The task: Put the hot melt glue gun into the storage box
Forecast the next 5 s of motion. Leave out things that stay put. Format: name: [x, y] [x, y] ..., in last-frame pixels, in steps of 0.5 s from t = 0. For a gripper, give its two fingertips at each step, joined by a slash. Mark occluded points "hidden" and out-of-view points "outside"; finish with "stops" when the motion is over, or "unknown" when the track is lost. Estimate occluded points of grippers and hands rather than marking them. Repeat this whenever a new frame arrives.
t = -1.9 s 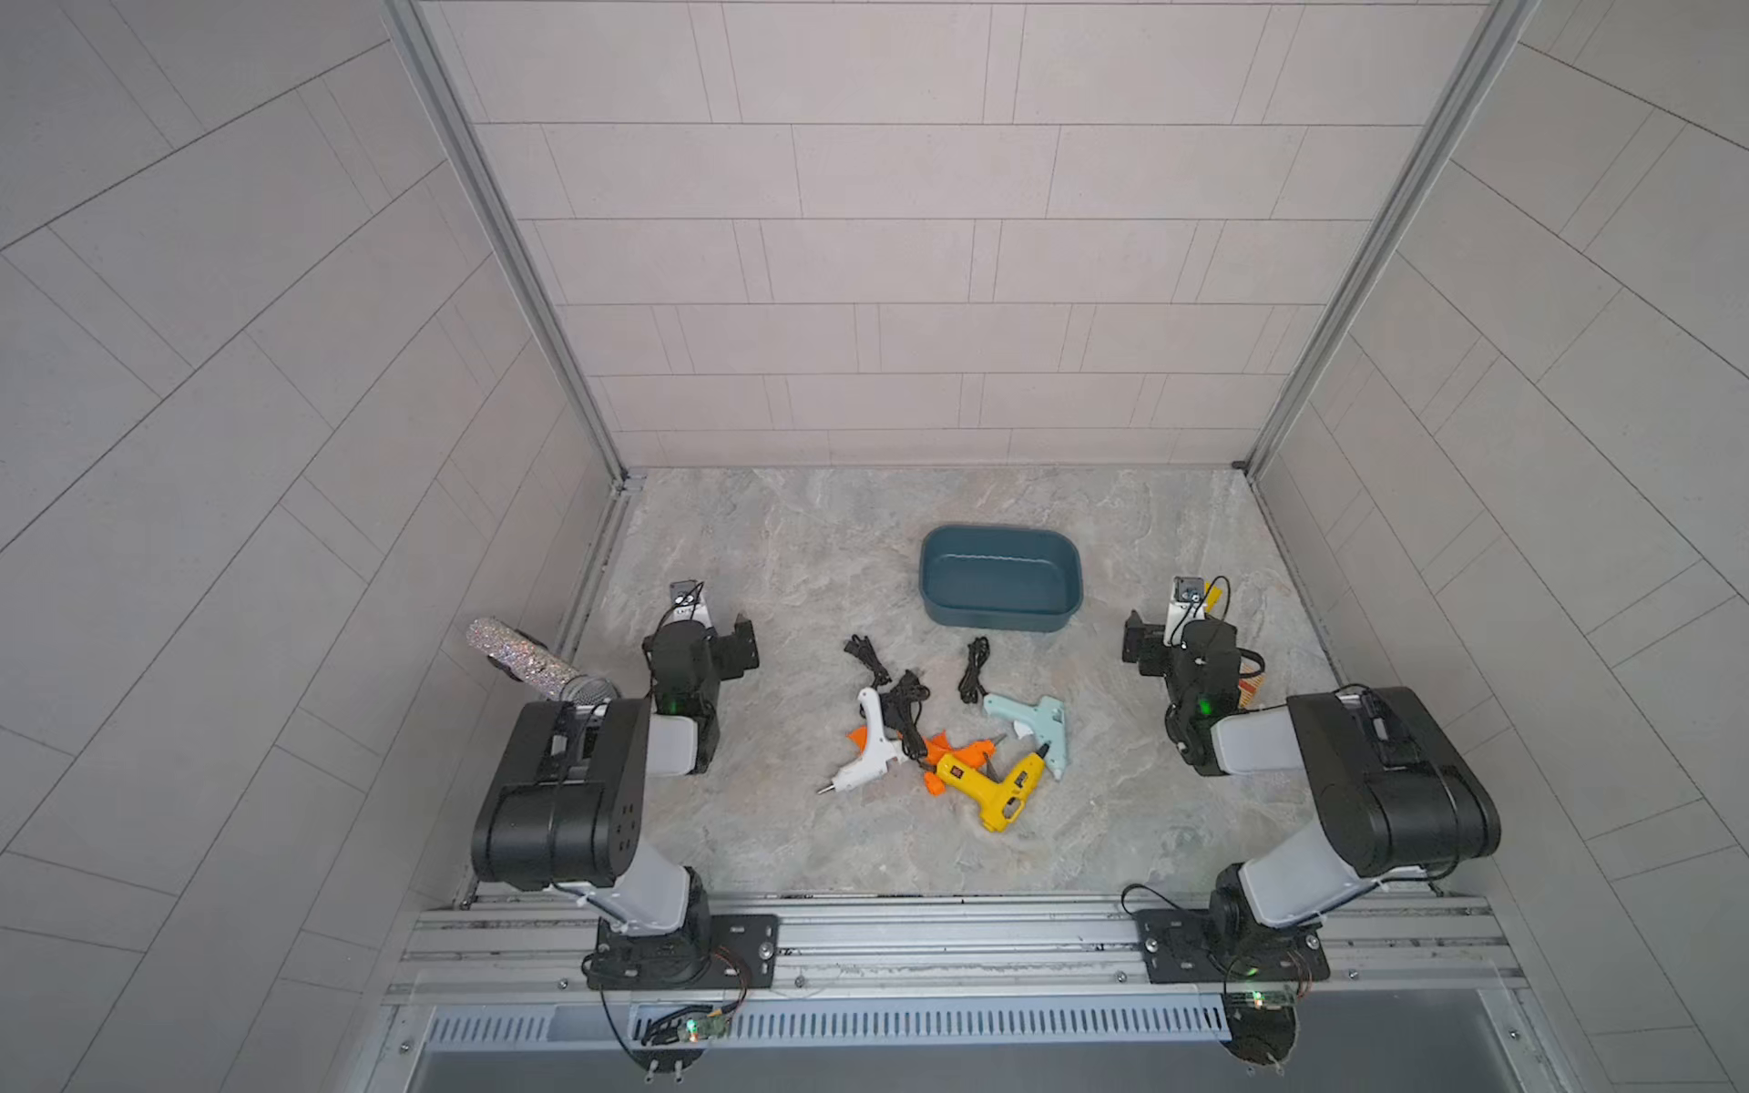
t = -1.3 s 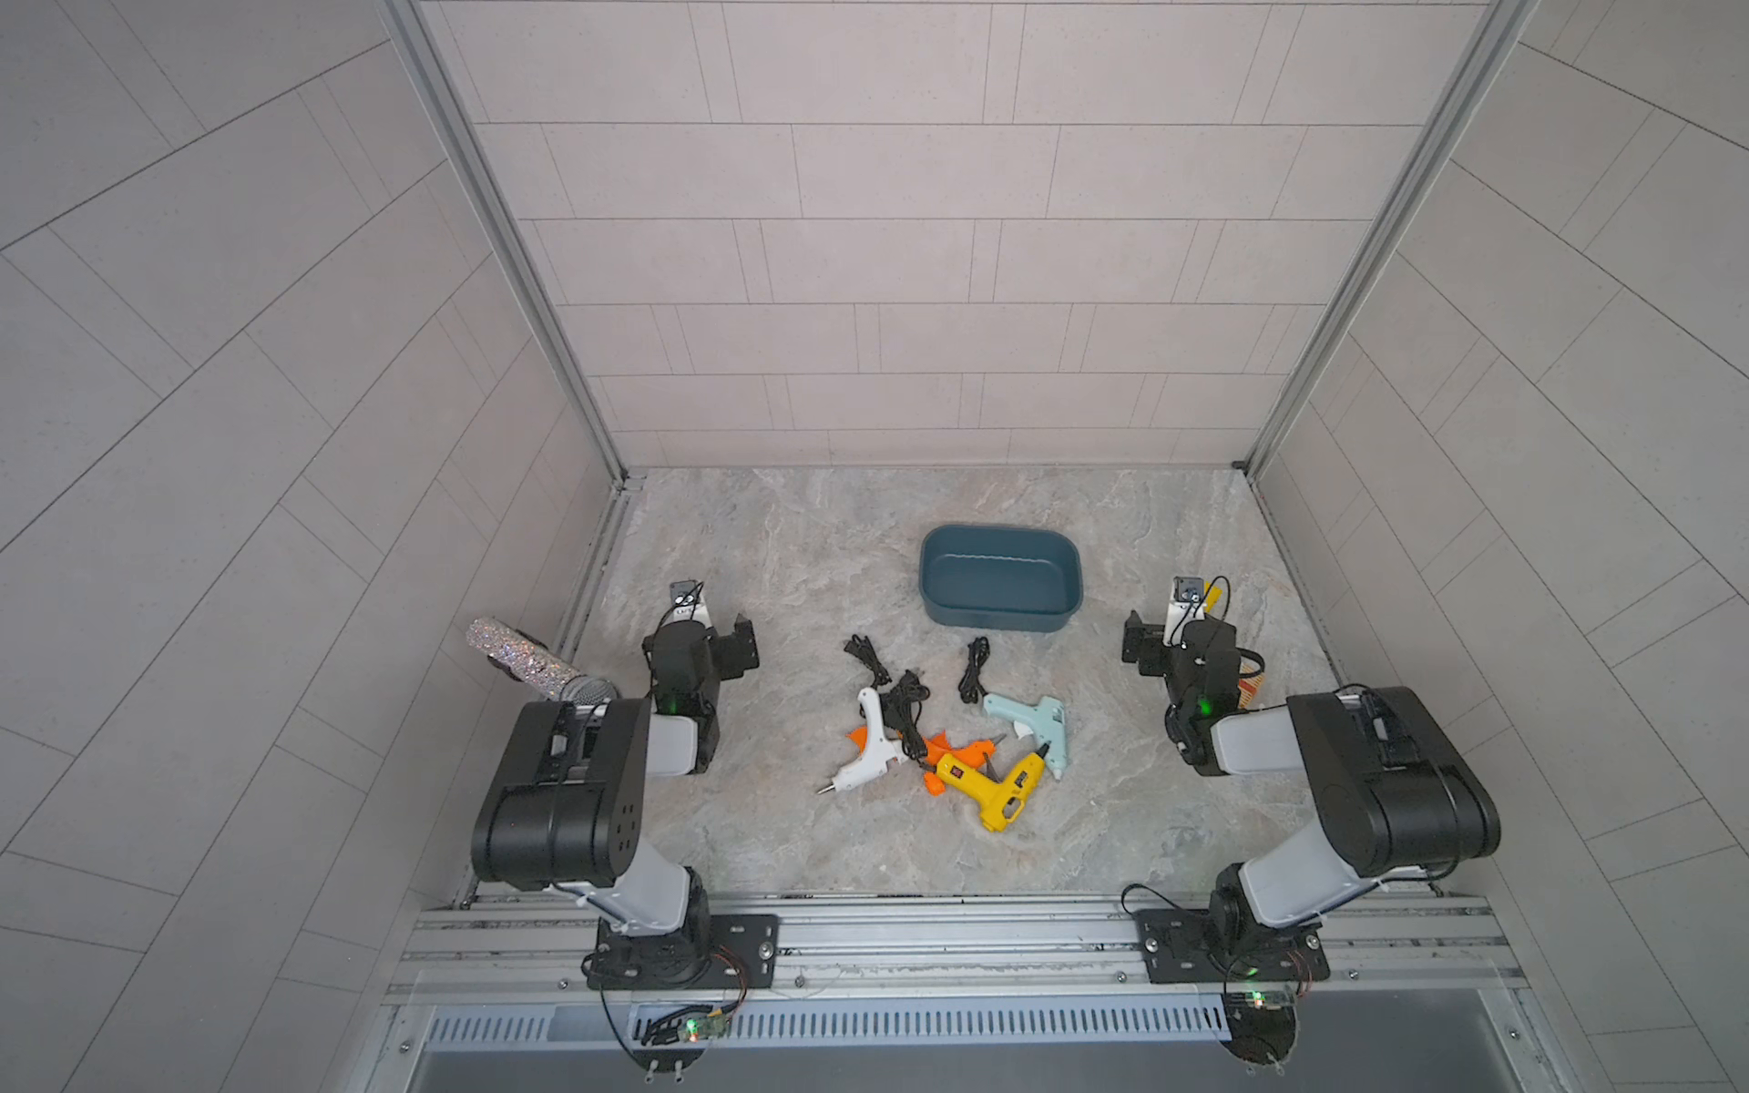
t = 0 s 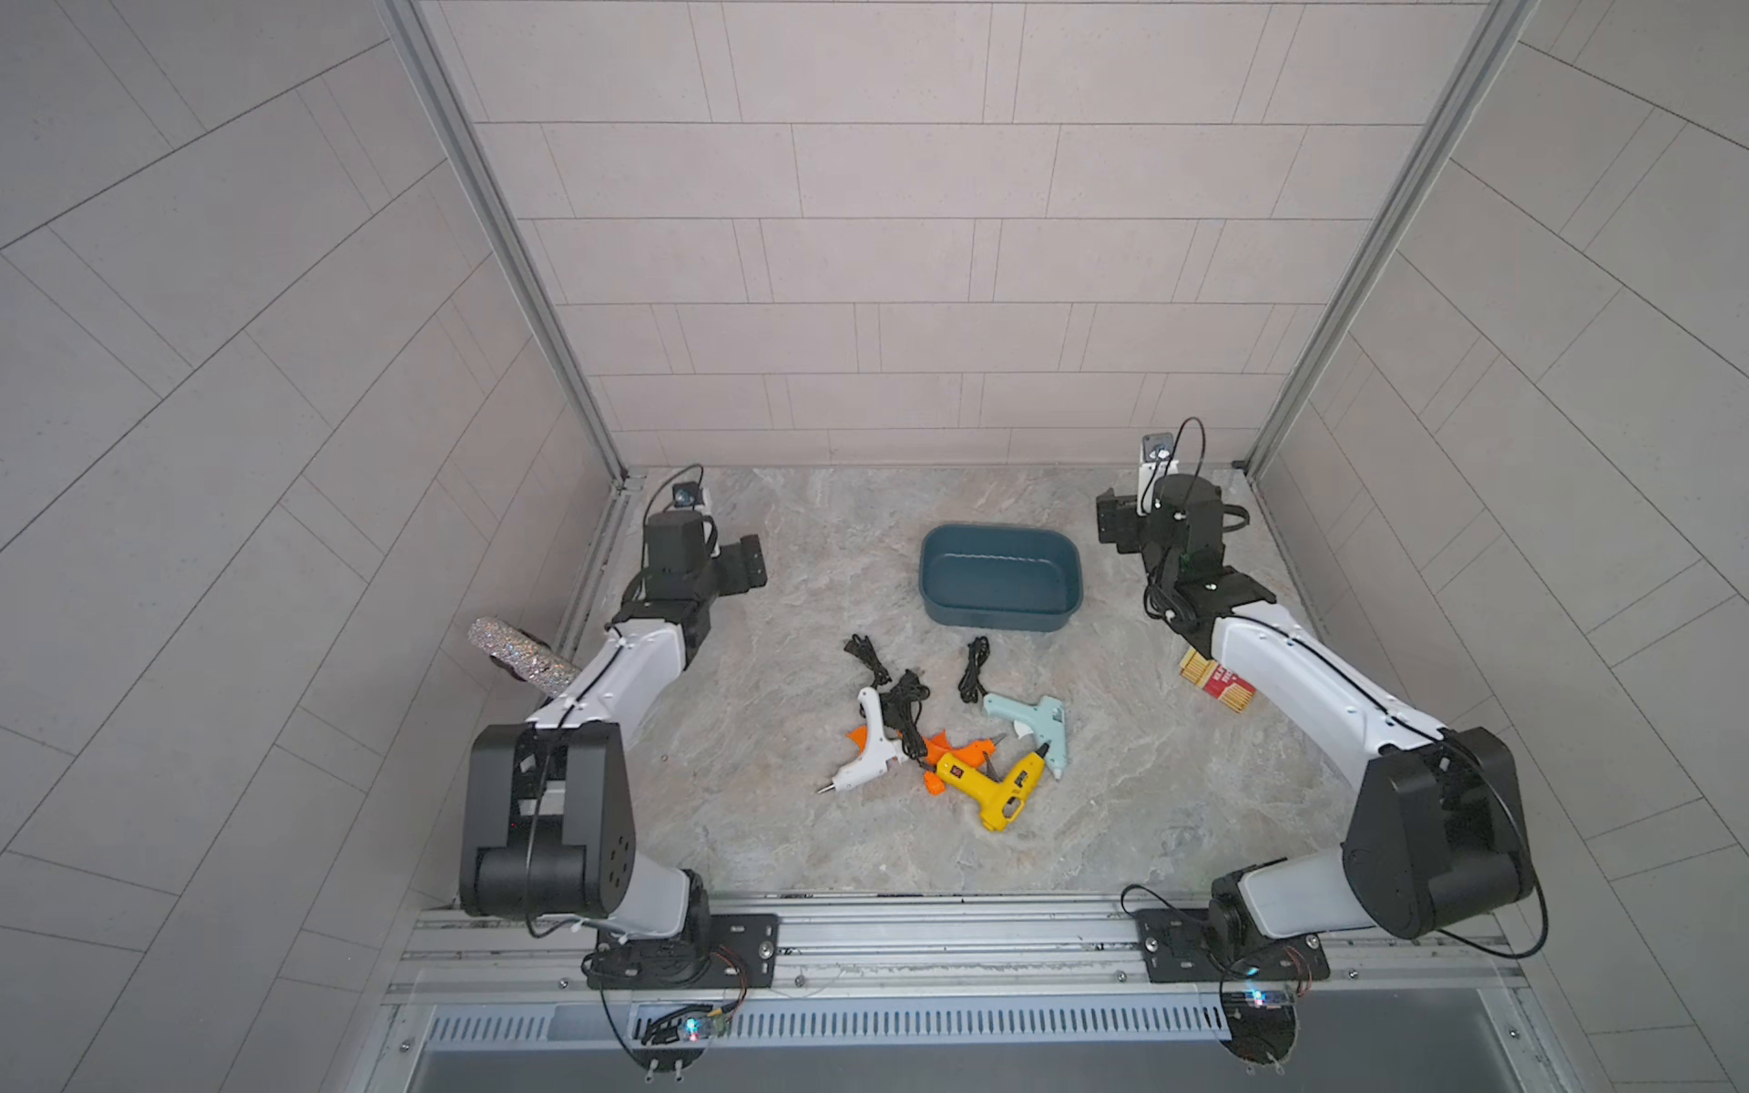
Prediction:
light blue glue gun: [1033, 724] [1033, 724] [1033, 724] [1033, 724] [1038, 729] [1046, 668] [1051, 594] [1022, 579] stops
left gripper: [697, 536]/[752, 533] [768, 637]/[815, 637] [757, 678]/[803, 678] [749, 702]/[795, 702] [749, 702]/[798, 702] [749, 702]/[798, 702] [756, 690]/[803, 691] [771, 677]/[817, 684] [771, 675]/[818, 683] [775, 679]/[821, 687] [790, 713]/[836, 724]
right gripper: [1107, 492]/[1167, 495] [1078, 592]/[1127, 595] [1068, 700]/[1120, 702] [1028, 719]/[1079, 721] [1043, 737]/[1067, 732] [1055, 678]/[1077, 670] [1061, 607]/[1083, 598] [1024, 586]/[1046, 578] [1019, 586]/[1047, 578] [1052, 563]/[1098, 562] [1066, 686]/[1115, 691]

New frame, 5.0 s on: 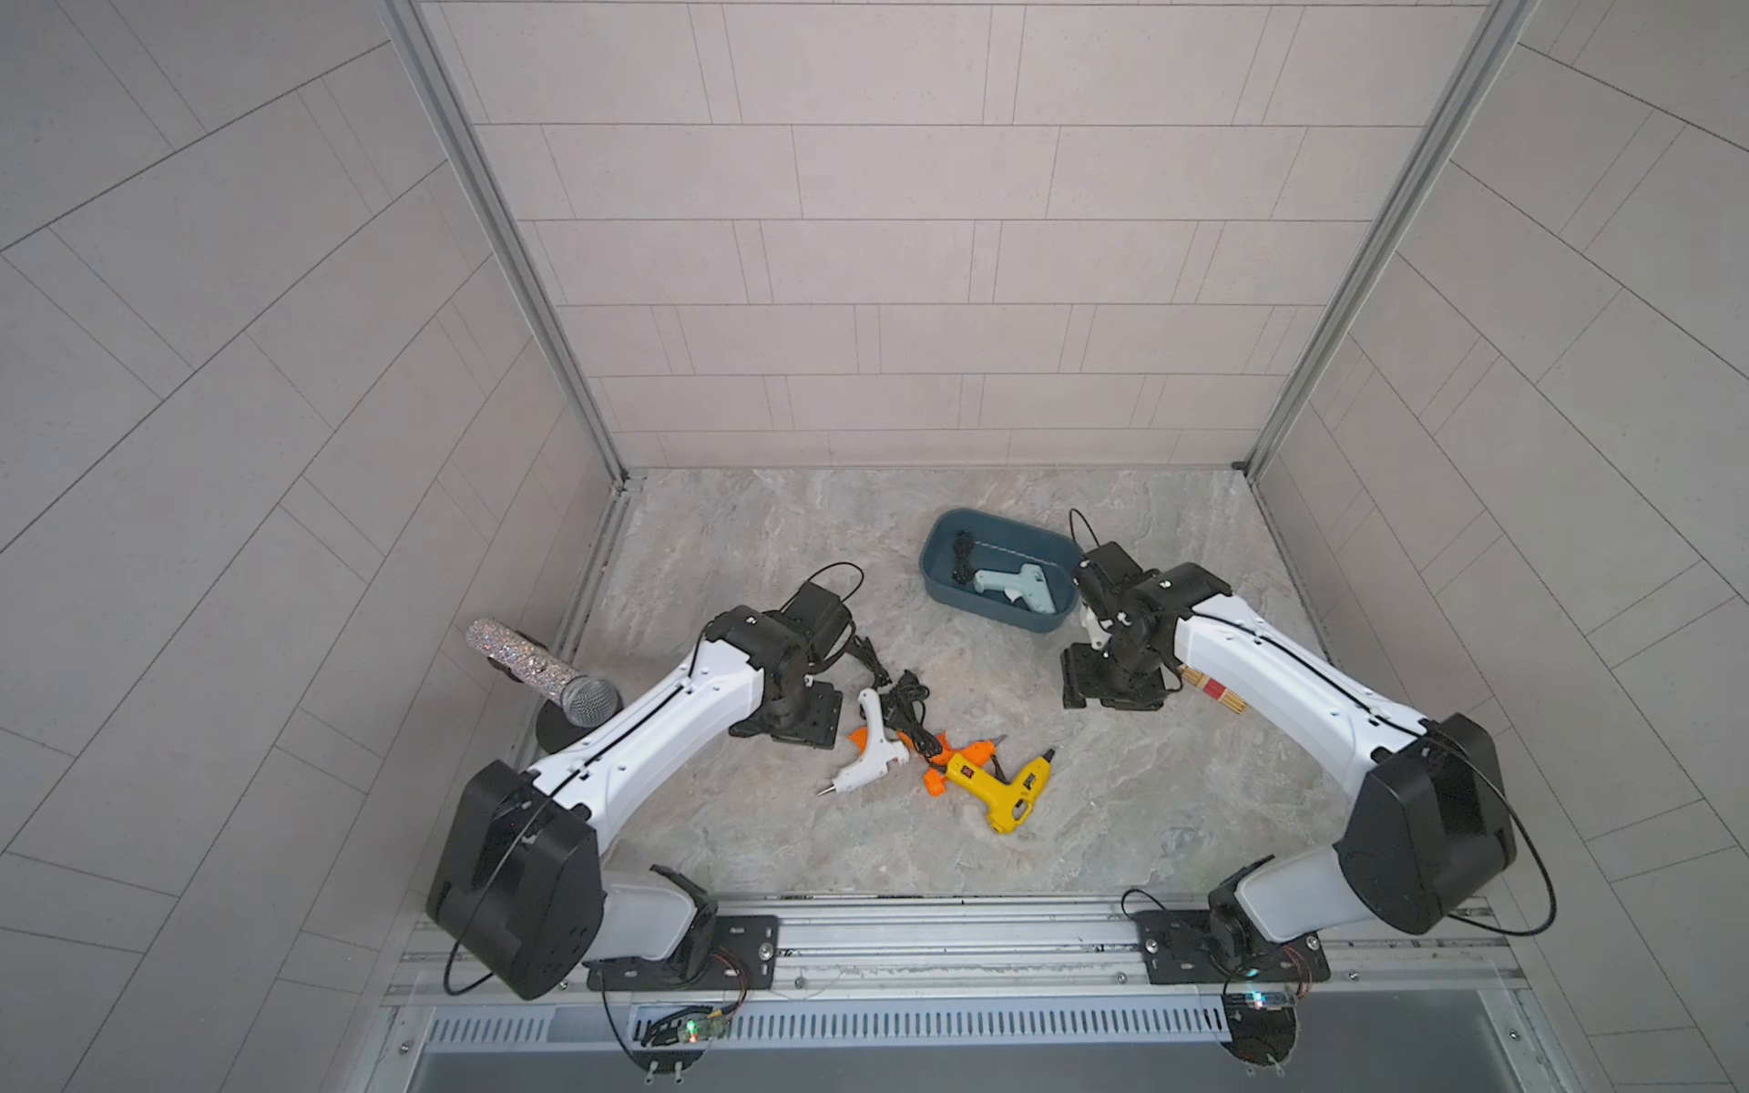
yellow glue gun: [1003, 790] [1003, 790] [1005, 796] [1008, 785] [1026, 725] [1050, 669] [1050, 632] [1027, 620] [1003, 623] stops
left gripper: [790, 713]/[836, 724] [790, 719]/[836, 730] [786, 721]/[832, 732] [784, 723]/[831, 734] [795, 709]/[841, 718] [894, 642]/[903, 691] [927, 584]/[923, 647] [937, 598]/[932, 663] [950, 599]/[950, 662] [982, 600]/[982, 646] [1001, 607]/[1001, 639]
right gripper: [1066, 686]/[1115, 691] [1047, 743]/[1093, 773] [1031, 759]/[1072, 791] [1029, 752]/[1056, 773] [1045, 690]/[1065, 704] [1073, 640]/[1093, 651] [1071, 612]/[1092, 614] [1044, 600]/[1064, 598] [1017, 605]/[1039, 599] [1017, 610]/[1039, 604] [1023, 622]/[1061, 611]

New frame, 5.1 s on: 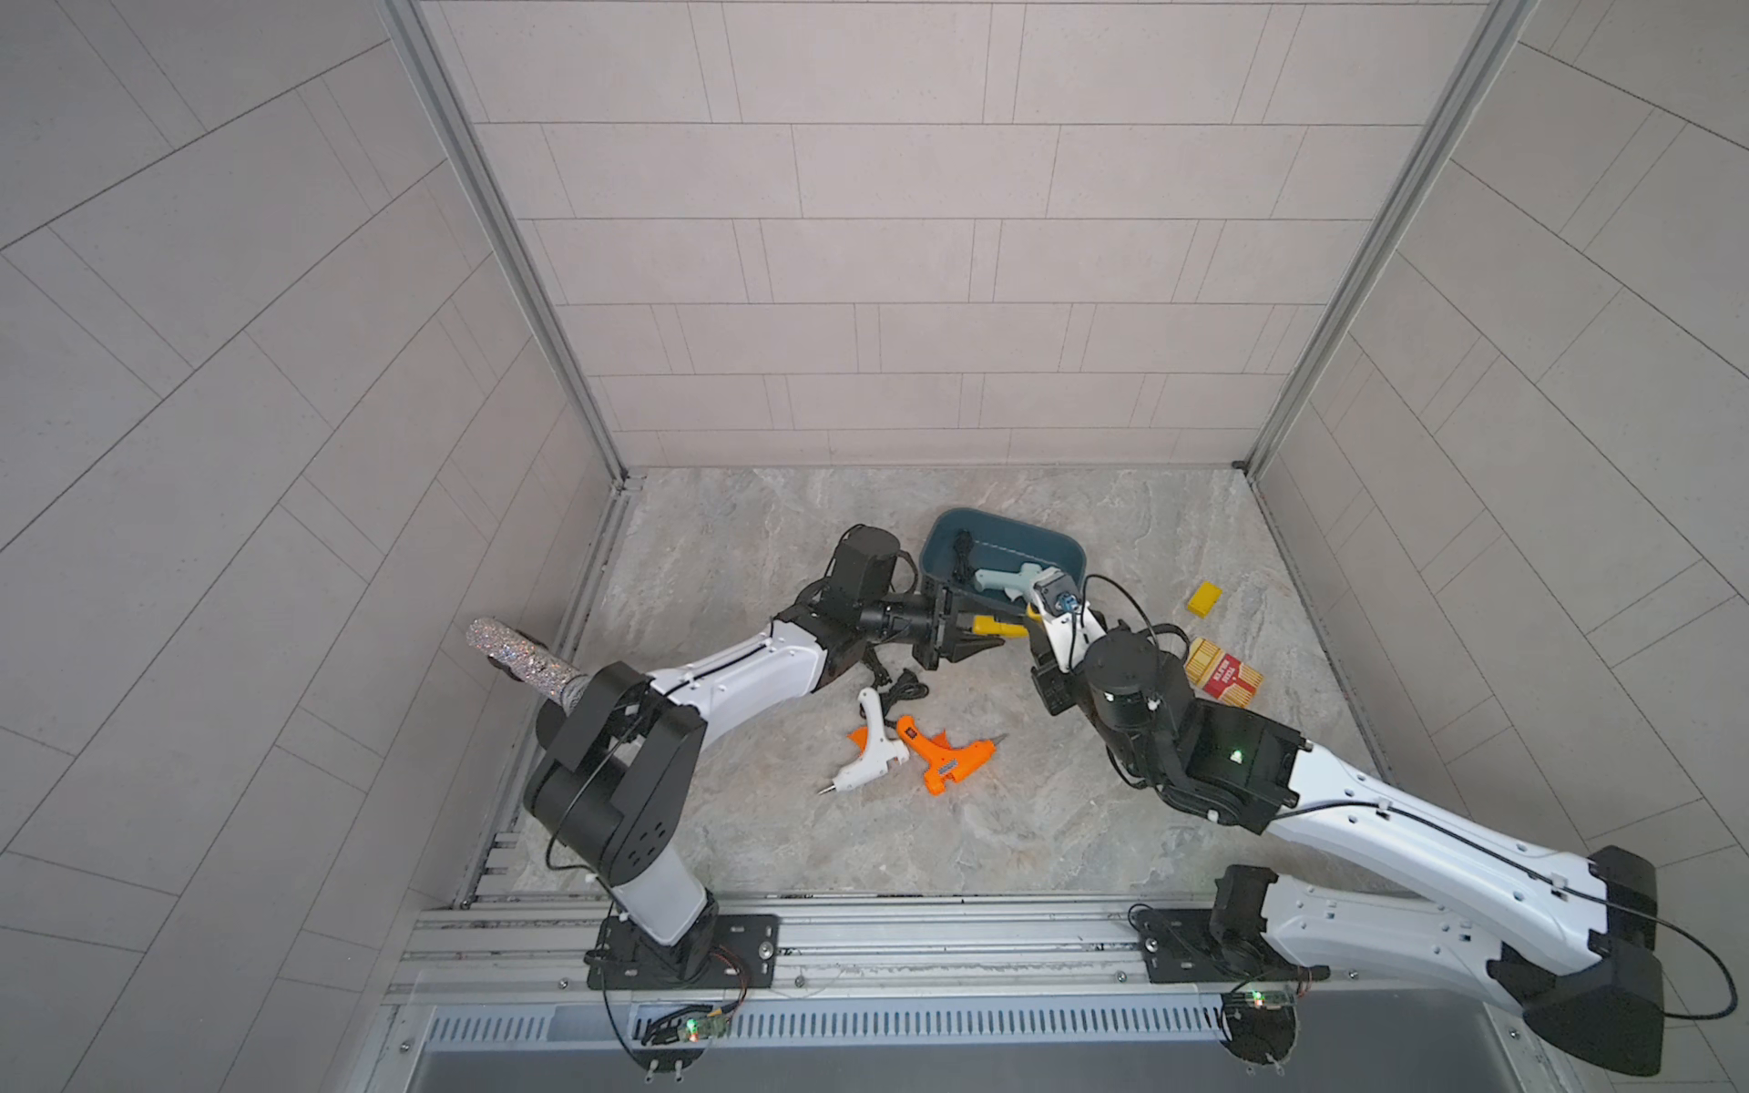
yellow glue gun: [1006, 626] [981, 610] [978, 608] [980, 612] [989, 609] [1000, 609] [1017, 563] [1019, 565] [1044, 563] [1049, 563] [1036, 557]
left gripper: [1003, 609]/[1003, 639] [953, 584]/[950, 610] [954, 571]/[948, 595] [956, 568]/[948, 590] [970, 566]/[959, 587] [984, 568]/[973, 590] [994, 533]/[984, 560] [913, 508]/[874, 551] [872, 527]/[828, 574] [872, 536]/[828, 579] [872, 544]/[828, 587]
right gripper: [1025, 626]/[1068, 612] [1091, 594]/[1151, 580] [1114, 577]/[1131, 621] [1027, 595]/[1047, 640] [995, 618]/[1011, 659] [995, 626]/[1009, 647] [1011, 568]/[1028, 585] [1027, 571]/[1046, 578] [1055, 571]/[1077, 577] [1058, 571]/[1079, 577] [1044, 566]/[1066, 571]

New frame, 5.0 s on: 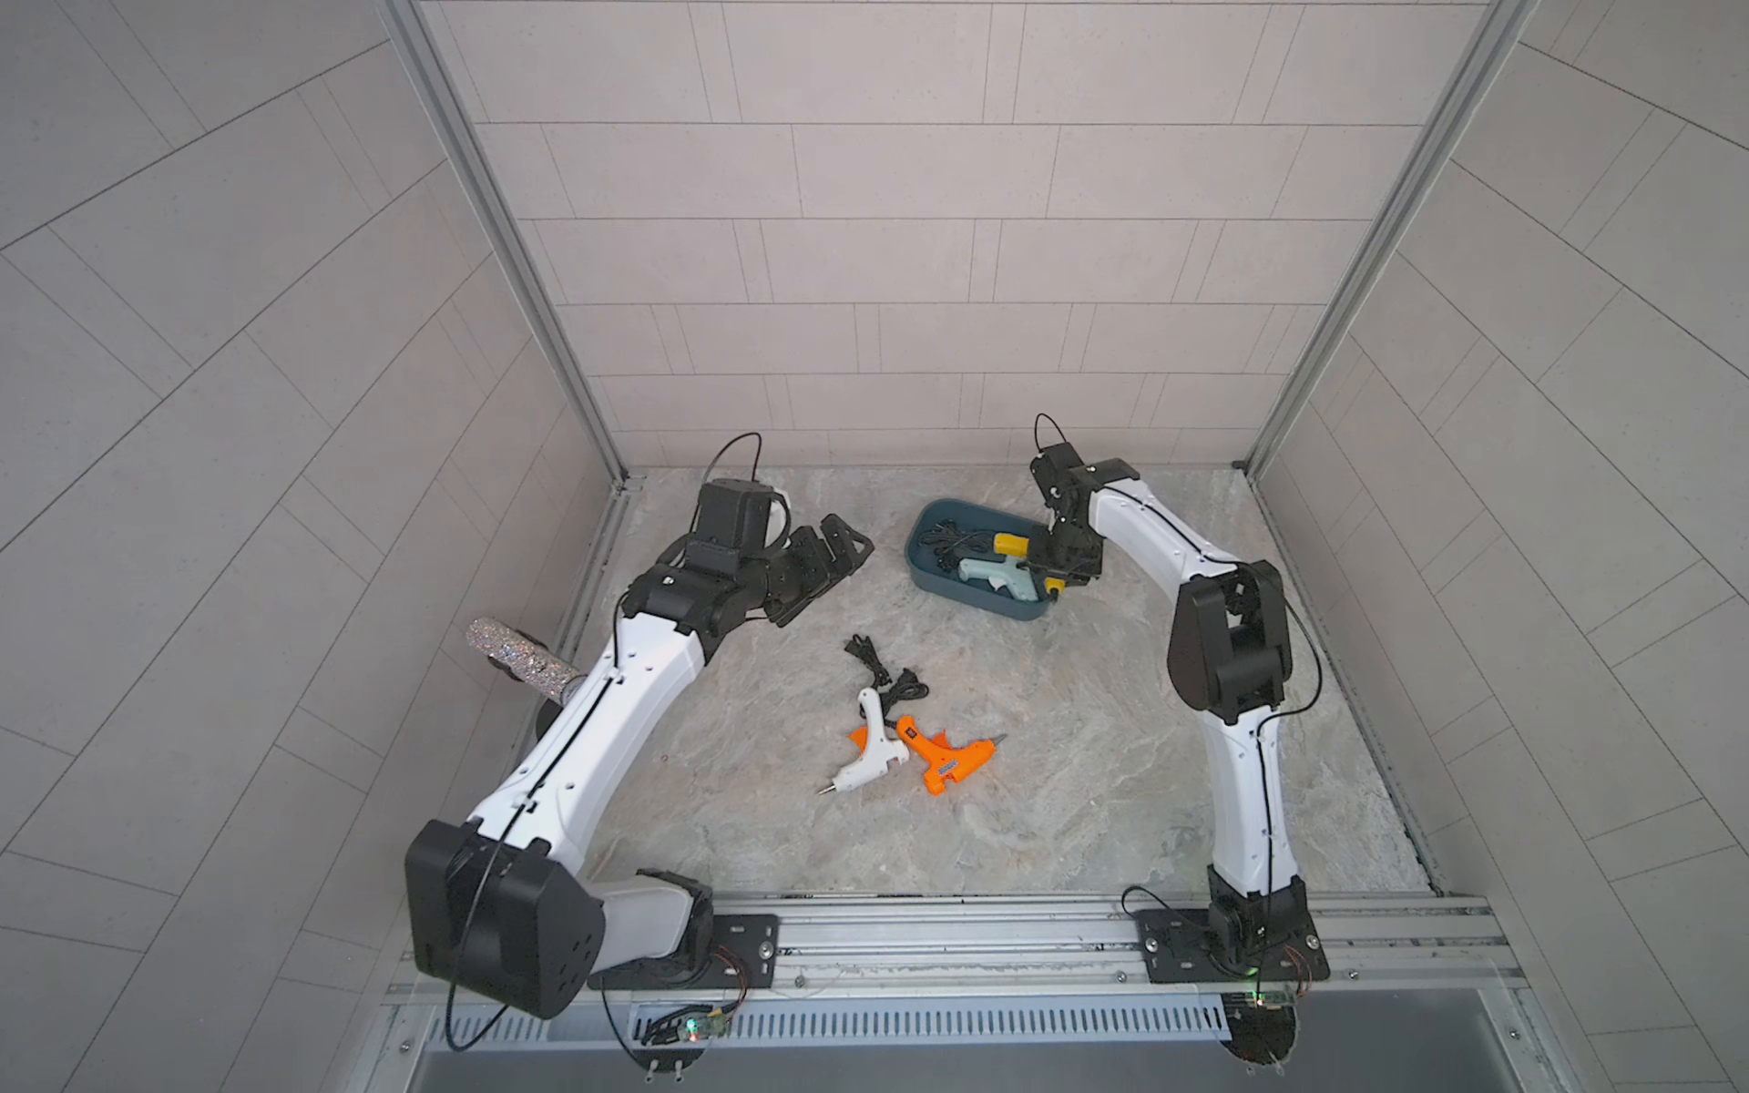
left gripper: [872, 544]/[828, 587] [868, 550]/[824, 593] [861, 557]/[814, 600] [855, 560]/[809, 604] [854, 565]/[808, 608] [851, 572]/[805, 616] [848, 576]/[801, 620] [845, 581]/[801, 625] [842, 652]/[794, 685] [839, 697]/[822, 727] [836, 732]/[859, 762]
right gripper: [1044, 566]/[1066, 571] [1028, 562]/[1055, 572] [1021, 557]/[1058, 567] [1013, 555]/[1055, 566] [1013, 556]/[1057, 566] [1012, 562]/[1055, 570] [1000, 572]/[1044, 582] [1006, 559]/[1052, 569] [1033, 627]/[1081, 631] [1052, 659]/[1101, 661] [1069, 677]/[1118, 678]

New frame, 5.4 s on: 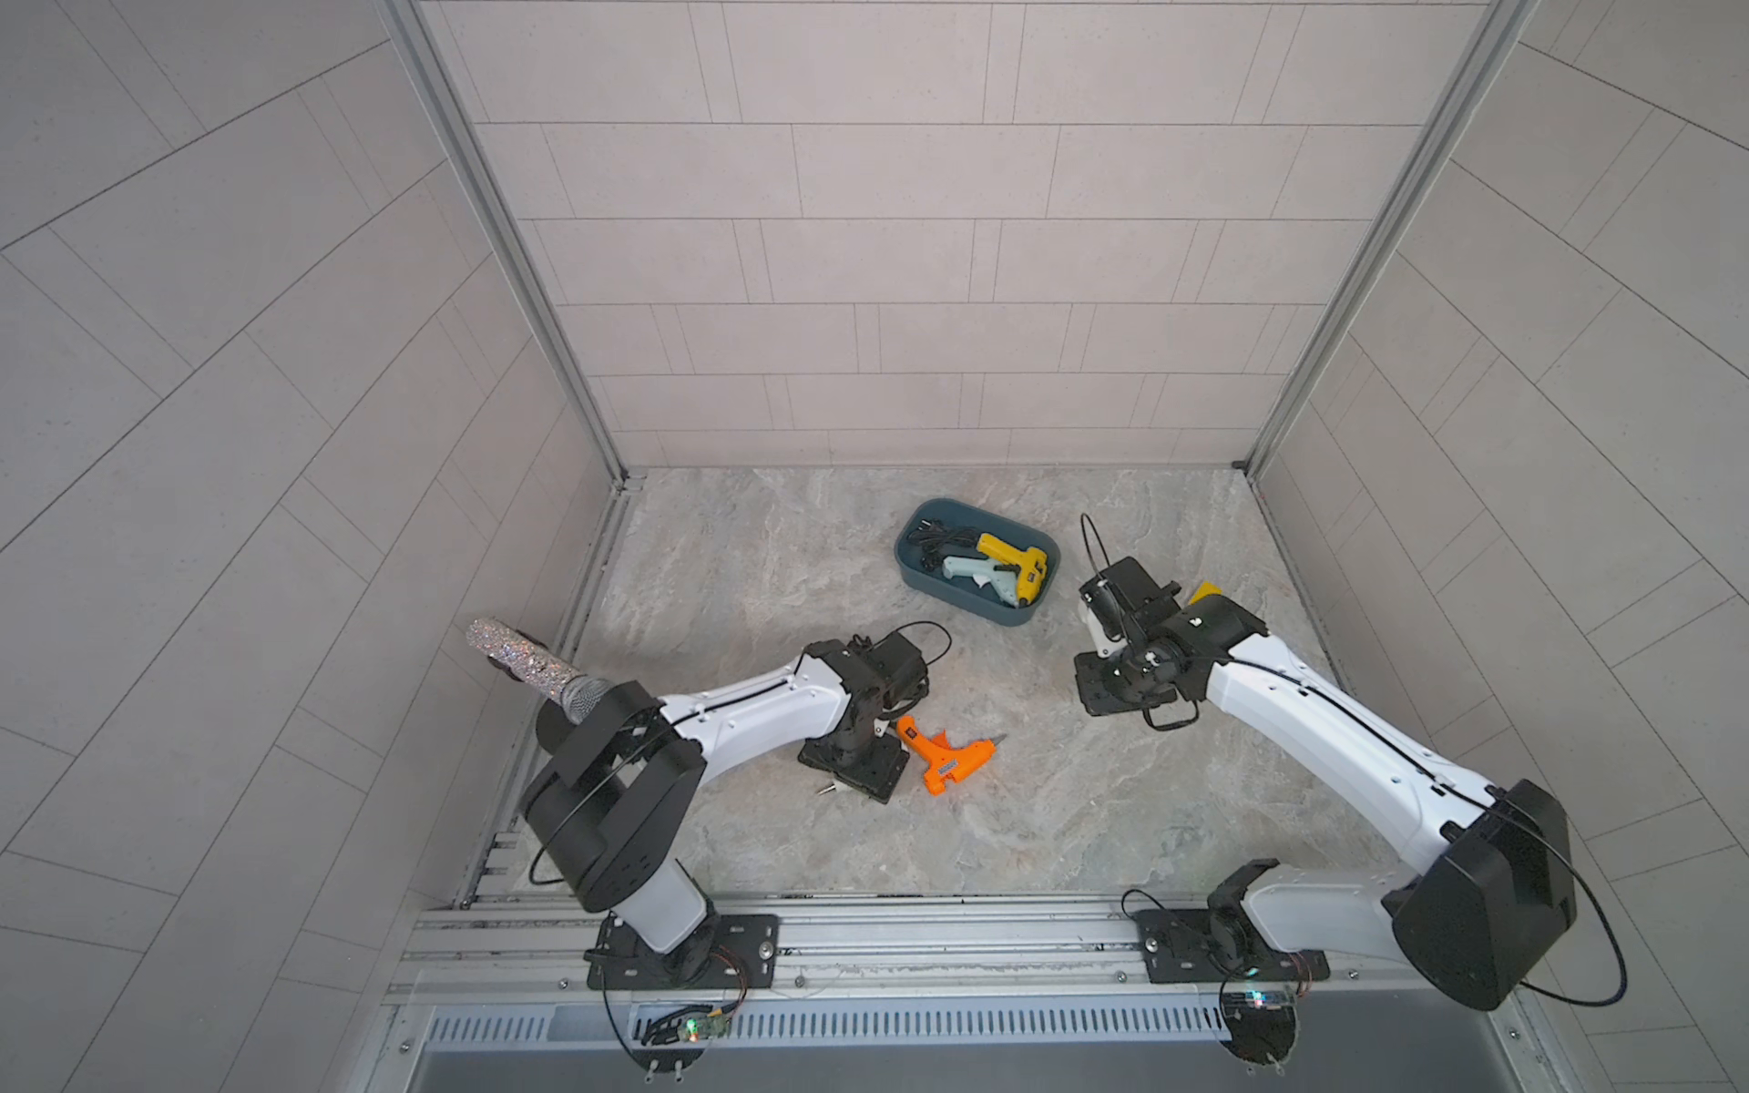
teal storage box: [976, 560] [976, 560] [976, 560] [976, 560] [976, 560] [976, 560] [977, 564] [983, 573] [997, 587] stops
light blue glue gun: [984, 577] [984, 577] [984, 577] [984, 577] [984, 577] [984, 577] [985, 580] [988, 589] [1000, 604] stops
yellow glue gun: [1017, 563] [1017, 563] [1017, 563] [1017, 563] [1017, 563] [1017, 563] [1018, 565] [1024, 574] [1039, 593] stops
white glue gun: [869, 749] [869, 751] [906, 673] [986, 573] [1003, 551] [1003, 562] [990, 570] [994, 581] [1006, 596] stops
left gripper: [834, 760]/[888, 790] [852, 759]/[884, 780] [890, 685]/[918, 702] [971, 583]/[999, 596] [998, 556]/[1025, 564] [1000, 568]/[1027, 573] [984, 574]/[1011, 579] [985, 587]/[1013, 592] [997, 601]/[1028, 609] [992, 595]/[1039, 603] [942, 563]/[989, 565]
right gripper: [1082, 691]/[1131, 691] [1096, 694]/[1145, 694] [1114, 679]/[1163, 681] [1130, 668]/[1179, 672] [1138, 662]/[1187, 670] [1150, 669]/[1196, 677] stops

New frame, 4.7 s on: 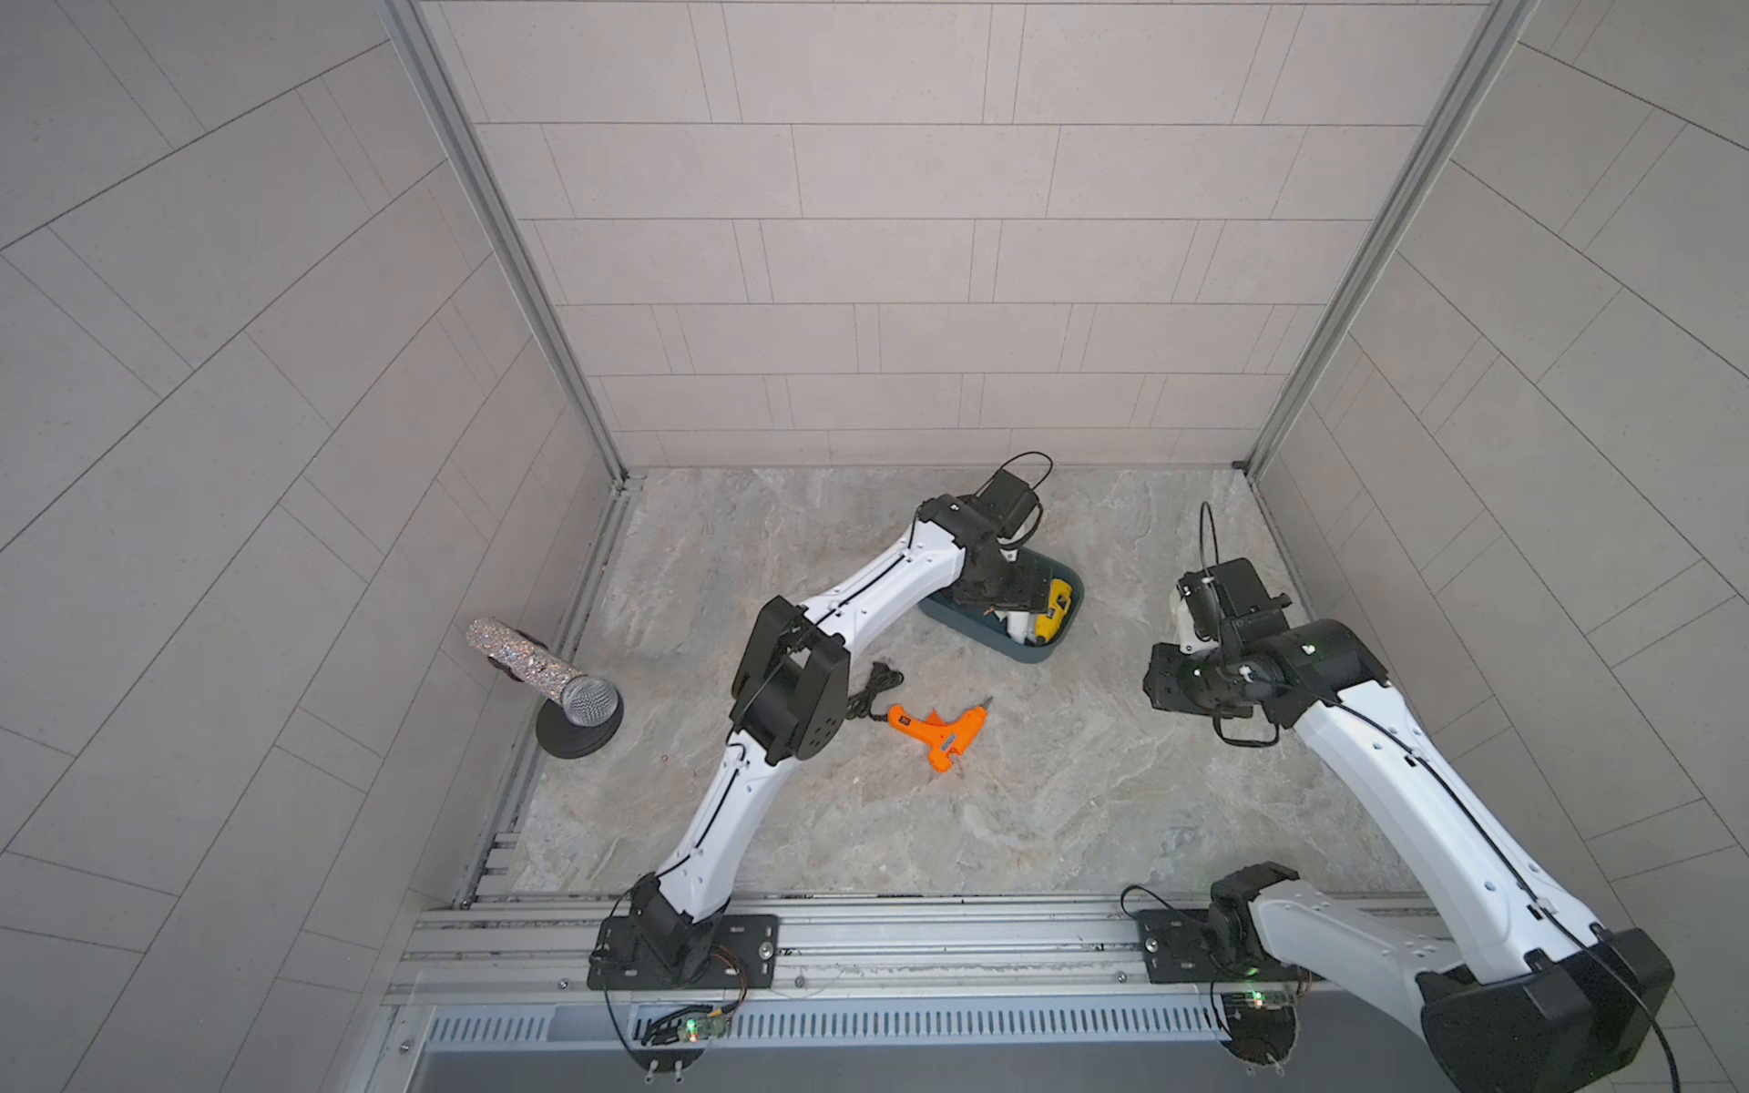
orange glue gun: [943, 732] [943, 732] [943, 732] [943, 733] [943, 735] [943, 732] [962, 735] [981, 738] [953, 684] [914, 636] [918, 615]
left gripper: [989, 593]/[1044, 601] [907, 565]/[951, 563] [805, 677]/[852, 660] [729, 748]/[778, 706] [725, 759]/[774, 714] [724, 762]/[773, 716] [728, 739]/[778, 693] [732, 716]/[782, 669] [804, 631]/[841, 577] [872, 617]/[889, 563] [885, 615]/[899, 563]
right gripper: [1148, 678]/[1194, 686] [1134, 681]/[1181, 686] [1062, 709]/[1110, 713] [943, 733]/[985, 762] [902, 739]/[949, 762] [905, 727]/[943, 743] [929, 724]/[958, 736] [954, 721]/[973, 730] [936, 660]/[955, 673] [912, 605]/[925, 628] [915, 582]/[929, 607]

